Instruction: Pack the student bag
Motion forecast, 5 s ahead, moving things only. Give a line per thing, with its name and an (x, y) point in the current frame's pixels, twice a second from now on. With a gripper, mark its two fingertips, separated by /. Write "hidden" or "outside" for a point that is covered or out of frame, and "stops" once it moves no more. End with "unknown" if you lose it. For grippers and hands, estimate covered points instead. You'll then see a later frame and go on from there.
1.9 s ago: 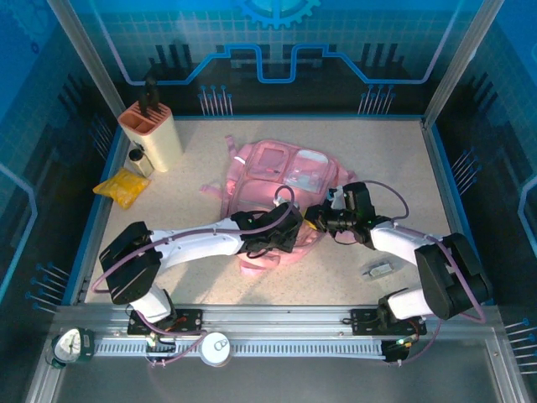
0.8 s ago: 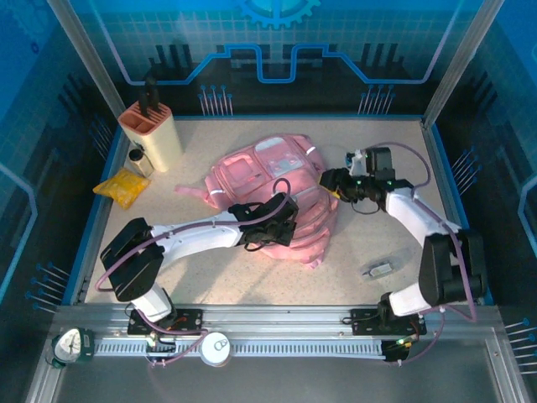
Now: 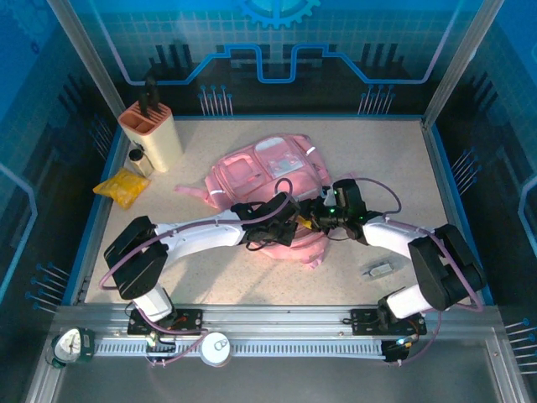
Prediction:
small item in clear plastic packet: (383, 268) (383, 268) (383, 268) (383, 268) (383, 268) (380, 268) (377, 264) (360, 252) (347, 242) hidden hidden
robot's left gripper: (288, 232)/(288, 232) (272, 228)/(272, 228) (247, 212)/(248, 212) (229, 207)/(245, 206) (247, 221)/(276, 223) (269, 226)/(296, 231) (269, 227)/(296, 234) (262, 227)/(290, 232) (259, 224)/(287, 227) (251, 220)/(280, 221) (242, 216)/(271, 219)
robot's right gripper: (294, 211)/(298, 217) (300, 209)/(300, 209) (297, 206)/(297, 207) (289, 201)/(299, 207) (324, 218)/(353, 227) (367, 248)/(395, 265) (356, 246)/(382, 262) (328, 225)/(356, 233) (328, 238)/(352, 244) (333, 241)/(348, 244) (336, 238)/(348, 241)

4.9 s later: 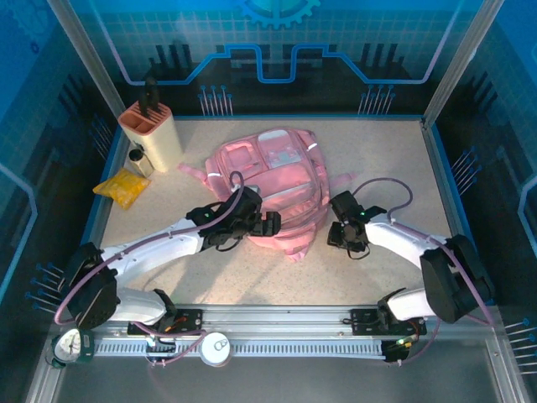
pink backpack: (271, 186) (271, 186) (271, 186) (271, 186) (282, 195) (287, 198) stops
small item in clear plastic packet: hidden (346, 212) (342, 207) (336, 203) (327, 196) (323, 202) (321, 208) hidden hidden hidden hidden
robot's left gripper: (245, 220)/(274, 221) (250, 202)/(276, 218) (261, 194)/(277, 212) (270, 190)/(276, 196) (289, 187)/(290, 188) (305, 195)/(306, 195) (305, 196)/(307, 196) (305, 196)/(307, 196) (304, 197)/(309, 198) (270, 201)/(288, 198) (268, 214)/(280, 206)
robot's right gripper: (335, 241)/(347, 244) (337, 227)/(349, 229) (333, 226)/(345, 227) (329, 225)/(342, 226) (318, 216)/(330, 218) (314, 205)/(328, 209) (318, 204)/(329, 209) (302, 213)/(307, 216) (313, 208)/(323, 213) (322, 219)/(338, 223) (309, 236)/(326, 238)

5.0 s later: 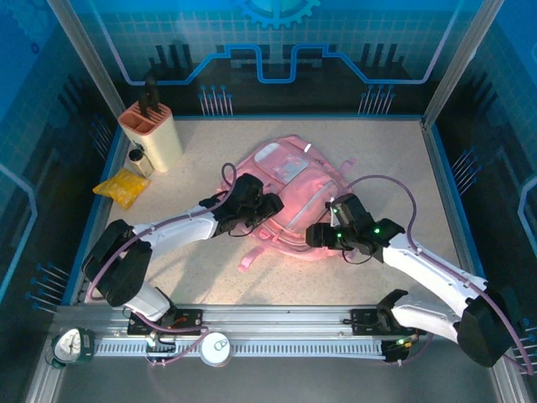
pink backpack: (290, 198) (289, 198) (290, 197) (290, 197) (290, 197) (290, 197) (287, 197) (285, 197) (283, 195) stops
robot's left gripper: (268, 214)/(280, 206) (268, 222)/(278, 215) (279, 218)/(280, 218) (280, 218)/(280, 218) (279, 217)/(279, 217) (276, 214)/(276, 214) (268, 213)/(268, 213) (268, 210)/(268, 210) (265, 206)/(265, 206) (262, 206)/(263, 206) (260, 205)/(260, 205)
robot's right gripper: (309, 236)/(326, 238) (301, 242)/(317, 242) (288, 243)/(299, 243) (281, 236)/(289, 237) (286, 235)/(286, 235) (300, 236)/(301, 236) (309, 236)/(312, 235) (288, 240)/(301, 235) (284, 238)/(292, 234) (291, 233)/(292, 233) (299, 232)/(300, 232)

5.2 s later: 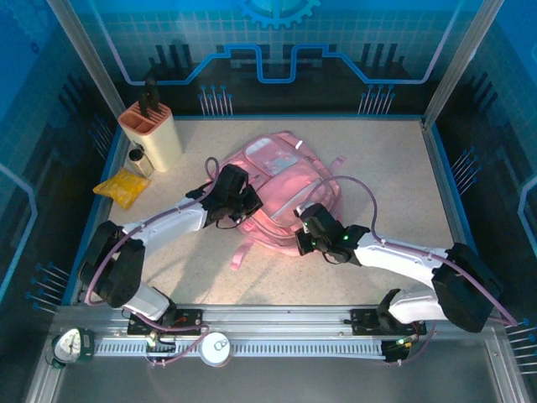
pink backpack: (279, 193) (279, 192) (278, 191) (277, 190) (277, 189) (277, 188) (276, 188) (274, 188) (265, 189) stops
robot's left gripper: (259, 205)/(259, 205) (260, 203)/(260, 203) (261, 202)/(261, 202) (260, 200)/(260, 200) (260, 201)/(260, 201) (254, 201)/(264, 193) (269, 221)/(278, 211) (275, 216)/(275, 216) (248, 209)/(248, 208) stops
robot's right gripper: (300, 234)/(300, 234) (280, 232)/(290, 227) (277, 230)/(291, 226) (283, 226)/(285, 225) (291, 230)/(292, 230) (289, 233)/(290, 233) (287, 233)/(287, 233) (290, 231)/(290, 231) (302, 222)/(303, 222) (271, 230)/(280, 224) (263, 225)/(273, 217)

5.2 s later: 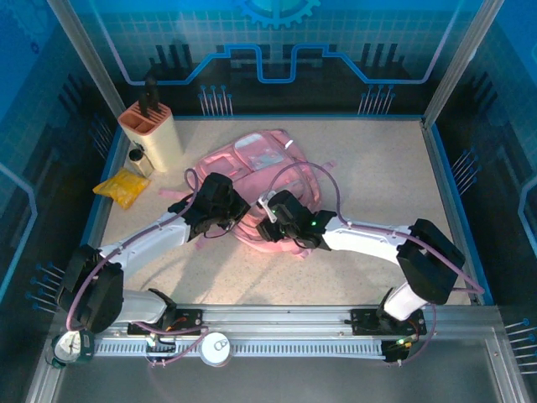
robot's right gripper: (261, 226)/(272, 217) (268, 222)/(268, 222) (281, 217)/(281, 217) (267, 226)/(276, 219) (258, 220)/(271, 208) (266, 214)/(269, 212) (273, 211)/(273, 211) (272, 214)/(272, 214) (270, 220)/(274, 217) (285, 216)/(285, 215) (300, 215)/(300, 214)

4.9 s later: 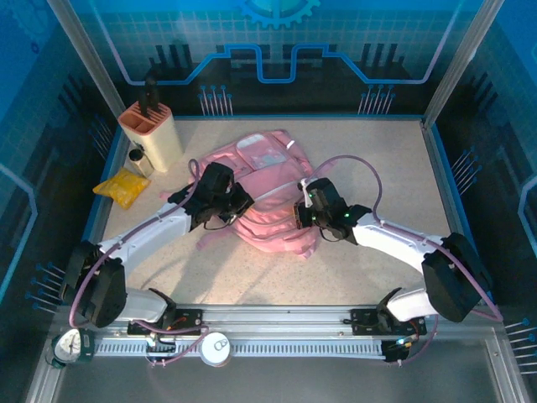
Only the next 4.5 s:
pink backpack: (261, 190) (287, 193) (294, 195) (294, 194) (293, 194) (292, 192) (291, 191) stops
robot's left gripper: (250, 203)/(251, 203) (255, 190)/(257, 188) (256, 213)/(266, 200) (276, 213)/(278, 212) (258, 203)/(259, 203) (254, 194)/(255, 193) (252, 213)/(263, 202) (259, 204)/(261, 202) (176, 189)/(203, 173) (173, 199)/(201, 198)
robot's right gripper: (298, 210)/(299, 210) (290, 225)/(291, 225) (288, 228)/(289, 228) (289, 228)/(289, 228) (297, 226)/(298, 226) (299, 221)/(300, 221) (287, 227)/(288, 227) (297, 223)/(303, 221) (345, 182)/(376, 185) (359, 191)/(387, 194)

